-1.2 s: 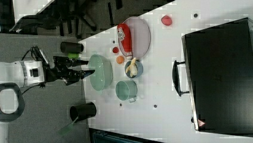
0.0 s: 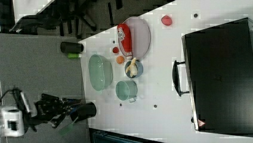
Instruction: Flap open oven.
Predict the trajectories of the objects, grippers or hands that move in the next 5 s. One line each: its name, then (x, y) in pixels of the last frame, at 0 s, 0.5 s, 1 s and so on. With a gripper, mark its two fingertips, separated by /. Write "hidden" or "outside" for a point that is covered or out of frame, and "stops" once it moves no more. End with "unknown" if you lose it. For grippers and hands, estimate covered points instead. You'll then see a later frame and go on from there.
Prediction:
blue oven door with black handle: (189, 77) (189, 77) (189, 77) (189, 77) (189, 77) (189, 77) (189, 77) (186, 77) (183, 77) (179, 77) (179, 77)
black robot gripper: (78, 109)/(82, 100) (101, 103)/(100, 98) (124, 97)/(121, 94) (150, 88)/(146, 86) (167, 84)/(161, 82) (182, 79)/(176, 79) (186, 79)/(180, 79) (183, 78)/(177, 78) (176, 77)/(172, 77) (170, 76)/(167, 76) (171, 78)/(168, 79)

